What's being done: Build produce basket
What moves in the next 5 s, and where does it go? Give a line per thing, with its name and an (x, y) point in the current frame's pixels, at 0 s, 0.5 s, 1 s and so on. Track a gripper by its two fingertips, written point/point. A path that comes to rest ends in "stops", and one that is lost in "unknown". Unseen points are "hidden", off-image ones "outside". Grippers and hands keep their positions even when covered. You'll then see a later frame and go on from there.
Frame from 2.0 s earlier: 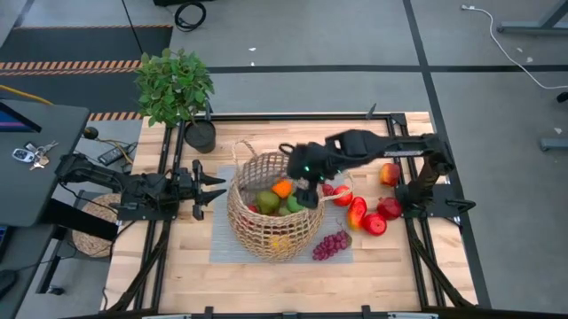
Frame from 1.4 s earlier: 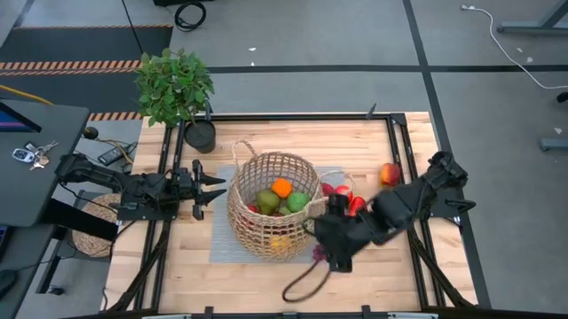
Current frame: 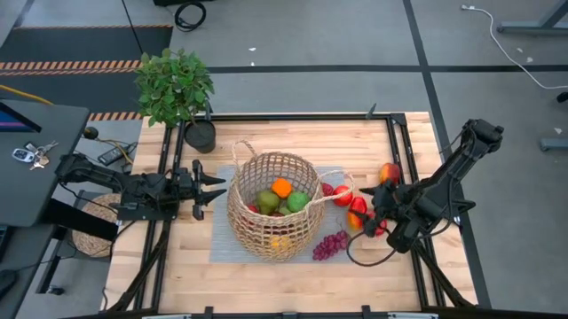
red-orange apple: (343, 196) (343, 196) (343, 196) (343, 196) (343, 196) (343, 196) (343, 196) (342, 195) (342, 192) (347, 177) (353, 152)
right gripper: (359, 190)/(349, 211) (359, 175)/(349, 196) (359, 171)/(350, 192) (357, 170)/(350, 192) (356, 174)/(349, 195) (356, 177)/(348, 196) (353, 179)/(345, 199) (348, 184)/(341, 204) (344, 181)/(337, 200) (352, 167)/(343, 187) (359, 142)/(346, 162)

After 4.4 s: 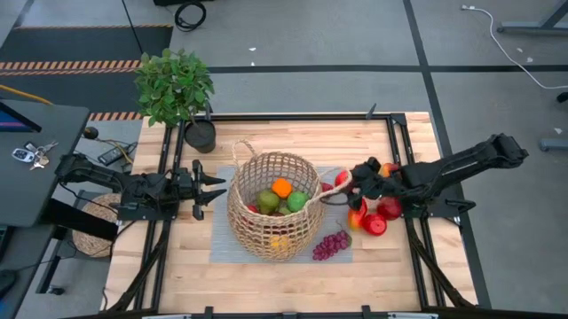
red-orange apple: (345, 182) (353, 157) (348, 139) (326, 139) (311, 147) (308, 160) (307, 159) (298, 164) (289, 170) (284, 169) (280, 168)
right gripper: (350, 172)/(341, 191) (359, 146)/(347, 167) (354, 128)/(340, 147) (330, 128)/(322, 147) (313, 134)/(311, 158) (306, 146)/(308, 173) (304, 144)/(307, 172) (294, 152)/(301, 177) (284, 161)/(295, 182) (279, 159)/(289, 181) (276, 154)/(284, 181)

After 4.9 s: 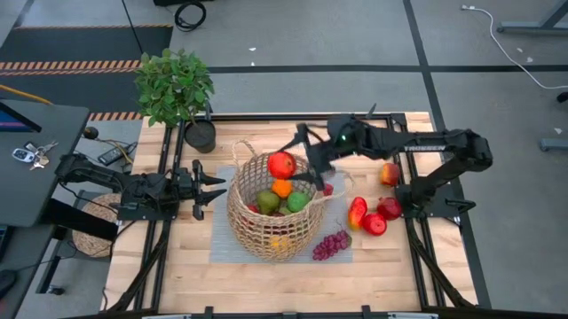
red-orange apple: (281, 165) (274, 181) (268, 191) (266, 205) stops
green pear: (267, 202) (267, 202) (267, 202) (268, 193) (267, 190) stops
right gripper: (278, 151)/(286, 178) (271, 168)/(275, 191) (266, 179)/(274, 200) (270, 166)/(281, 187) (312, 146)/(312, 169) (354, 134)/(343, 152) (354, 150)/(342, 166) (335, 175)/(335, 196) (328, 180)/(329, 200) (324, 181)/(326, 201) (322, 181)/(325, 199)

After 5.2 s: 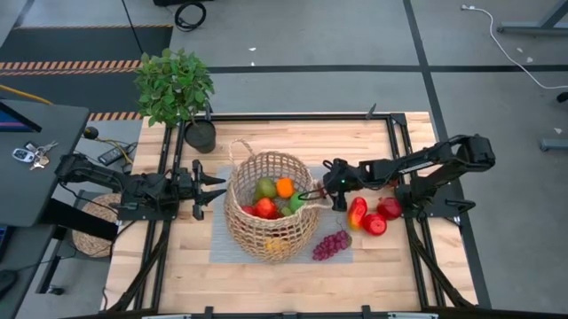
dark red apple: (322, 191) (337, 160) (347, 146) (344, 167) (339, 181) (337, 185) (334, 189) (333, 188) (333, 179) (334, 170) (327, 162)
right gripper: (320, 182)/(324, 198) (339, 152)/(335, 169) (352, 137)/(344, 156) (347, 156)/(342, 179) (341, 169)/(337, 193) (339, 174)/(335, 197) (337, 178)/(332, 201) (336, 177)/(331, 199) (337, 169)/(330, 190) (338, 161)/(329, 180) (333, 154)/(322, 172)

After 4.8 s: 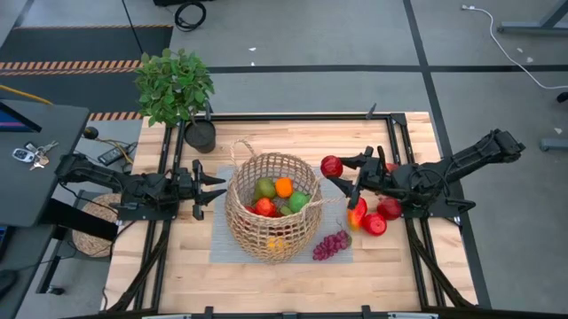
dark red apple: (331, 167) (320, 160) (302, 171) (283, 181) (280, 181) (278, 166) (275, 166) (274, 178) (275, 190) (276, 195) (280, 201)
right gripper: (336, 158)/(326, 176) (326, 152)/(315, 170) (306, 161)/(300, 182) (283, 170)/(288, 192) (280, 172)/(286, 192) (281, 156)/(276, 178) (280, 157)/(271, 176) (278, 169)/(270, 187) (275, 180)/(274, 199) (271, 184)/(278, 205) (282, 176)/(290, 198)

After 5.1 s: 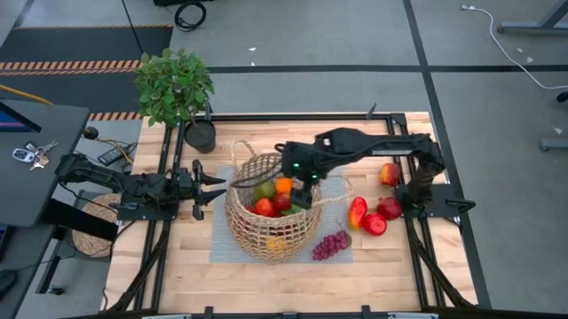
bright red apple: (375, 224) (375, 224) hidden (375, 224) hidden hidden hidden (384, 231) stops
right gripper: (284, 175)/(292, 197) (314, 205)/(316, 229) (334, 222)/(331, 245) (358, 208)/(353, 228) (357, 203)/(353, 225) (358, 201)/(352, 223) (359, 203)/(350, 222) (361, 204)/(349, 222) (366, 207)/(352, 224) (362, 204)/(349, 220) (360, 202)/(347, 217)

